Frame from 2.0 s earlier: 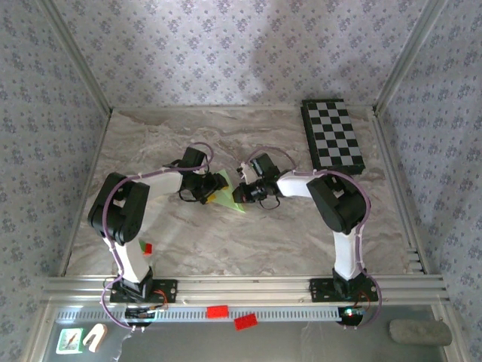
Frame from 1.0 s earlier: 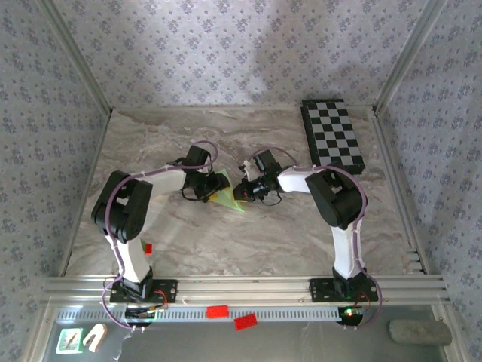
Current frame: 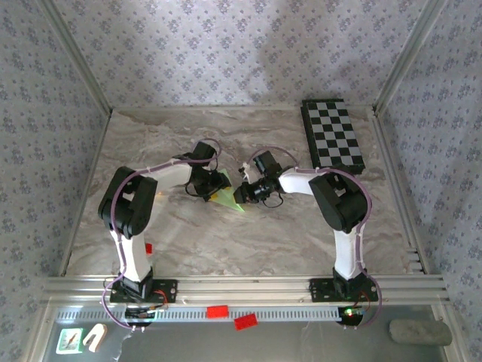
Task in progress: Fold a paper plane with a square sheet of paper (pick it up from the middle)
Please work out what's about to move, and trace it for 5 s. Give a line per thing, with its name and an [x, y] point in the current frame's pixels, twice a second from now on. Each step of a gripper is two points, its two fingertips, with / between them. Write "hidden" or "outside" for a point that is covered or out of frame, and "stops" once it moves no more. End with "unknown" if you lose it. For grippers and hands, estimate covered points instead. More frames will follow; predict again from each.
robot's left gripper: [216, 198]/[227, 190] [216, 198]/[227, 190] [216, 193]/[226, 186] [223, 189]/[228, 184] [227, 189]/[230, 186] stops

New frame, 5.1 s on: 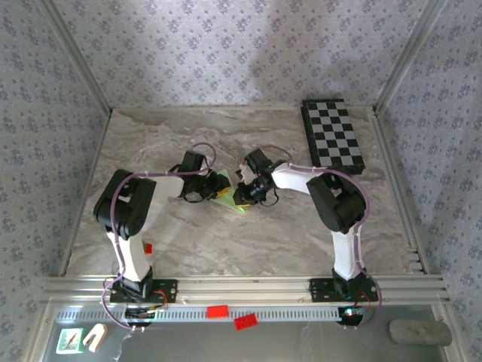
robot's left gripper: [227, 190]/[230, 187] [227, 191]/[231, 187] [225, 186]/[228, 183] [224, 185]/[228, 182] [223, 186]/[226, 183] [211, 176]/[214, 173] [210, 165]/[214, 162] [223, 187]/[226, 185] stops
robot's right gripper: [236, 204]/[238, 204] [237, 205]/[239, 205] [238, 206]/[240, 206] [238, 206]/[240, 206] [239, 206]/[241, 206] [239, 204]/[242, 204] [239, 204]/[241, 204] [239, 204]/[241, 204] [234, 196]/[236, 196] [232, 196]/[233, 196] [236, 200]/[237, 200]

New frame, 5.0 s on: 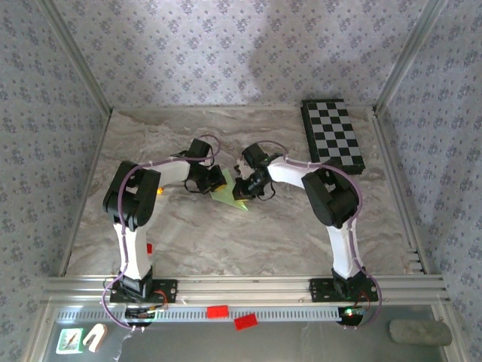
robot's left gripper: [223, 187]/[224, 186] [223, 187]/[224, 186] [223, 187]/[224, 186] [223, 187]/[224, 187] [223, 187]/[224, 186] [223, 187]/[224, 186] [224, 187]/[225, 187] [224, 187]/[225, 186] [216, 182]/[219, 180] [199, 164]/[203, 161] [212, 184]/[219, 178]
robot's right gripper: [236, 200]/[237, 200] [240, 204]/[241, 204] [244, 207]/[244, 207] [245, 207]/[246, 207] [246, 208]/[247, 208] [248, 210]/[249, 210] [241, 197]/[242, 197] [234, 198]/[235, 198] [236, 199]/[236, 199] [236, 199]/[236, 199] [231, 189]/[235, 190]

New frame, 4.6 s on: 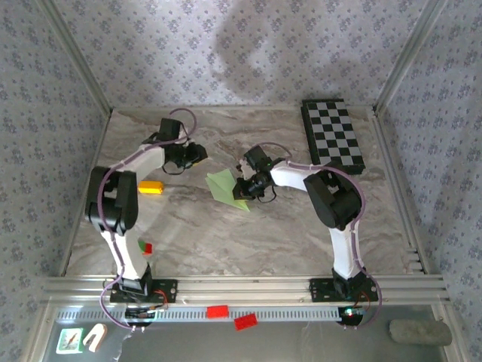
green folded paper: [226, 189] [226, 190] [227, 190] [227, 184] [226, 170] [224, 147] [222, 142] [221, 144] [219, 146] [213, 154] [205, 164]
robot's left gripper: [201, 161]/[206, 158] [213, 186]/[220, 179] [214, 185]/[220, 177] [213, 185]/[220, 177] [206, 180]/[215, 165] [223, 157]/[227, 146] [226, 147]/[228, 142] [227, 145]/[228, 141] [227, 147]/[227, 146] [215, 156]/[217, 156] [198, 175]/[199, 176]
robot's right gripper: [235, 199]/[236, 199] [233, 183]/[237, 184] [234, 186]/[239, 187] [230, 187]/[234, 187] [232, 170]/[232, 170] [229, 140]/[230, 141] [228, 137]/[228, 138] [229, 137]/[229, 138] [234, 138]/[236, 141] [268, 142]/[277, 145] [279, 146]/[290, 148]

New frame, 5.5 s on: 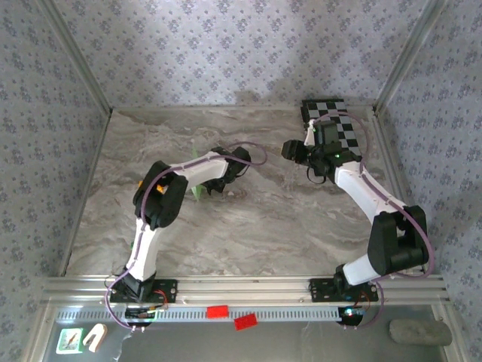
green folded paper: [197, 175] [207, 178] [210, 179] [214, 179] [215, 180] [212, 181] [223, 186] [239, 192] stops
robot's left gripper: [201, 181]/[202, 181] [205, 184]/[209, 186] [224, 189]/[236, 191] [221, 186]/[236, 181] [209, 186]/[224, 178] [204, 187]/[218, 177] [222, 193]/[232, 185] [233, 197]/[239, 190] [229, 199]/[237, 192] [227, 203]/[232, 199] [228, 203]/[233, 197]
robot's right gripper: [285, 149]/[296, 153] [287, 152]/[298, 156] [291, 153]/[302, 158] [288, 152]/[299, 158] [280, 156]/[292, 161] [265, 163]/[276, 168] [254, 168]/[260, 171] [247, 182]/[252, 183] [247, 183]/[252, 184] [244, 180]/[251, 181] [253, 184]/[261, 189]

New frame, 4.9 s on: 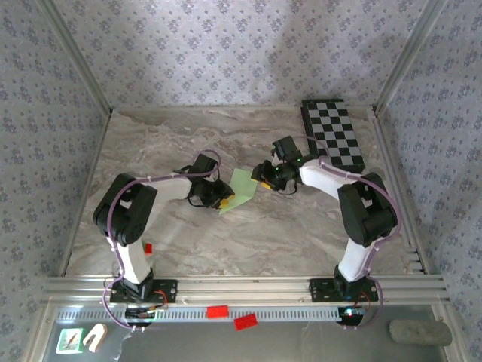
green folded paper: [240, 189] [240, 189] [240, 189] [240, 189] [240, 189] [240, 189] [240, 183] [241, 179] stops
robot's left gripper: [228, 203]/[233, 198] [228, 202]/[233, 197] [228, 202]/[233, 197] [228, 202]/[232, 197] [228, 202]/[232, 197] [228, 202]/[232, 197] [222, 199]/[230, 192] [227, 190]/[242, 190] [232, 188]/[245, 195] [230, 190]/[240, 196] [233, 193]/[238, 197]
robot's right gripper: [253, 178]/[262, 184] [247, 191]/[255, 198] [245, 193]/[251, 198] [242, 190]/[247, 195] [246, 193]/[250, 197] [248, 194]/[250, 197] [249, 189]/[249, 189] [250, 183]/[250, 183] stops

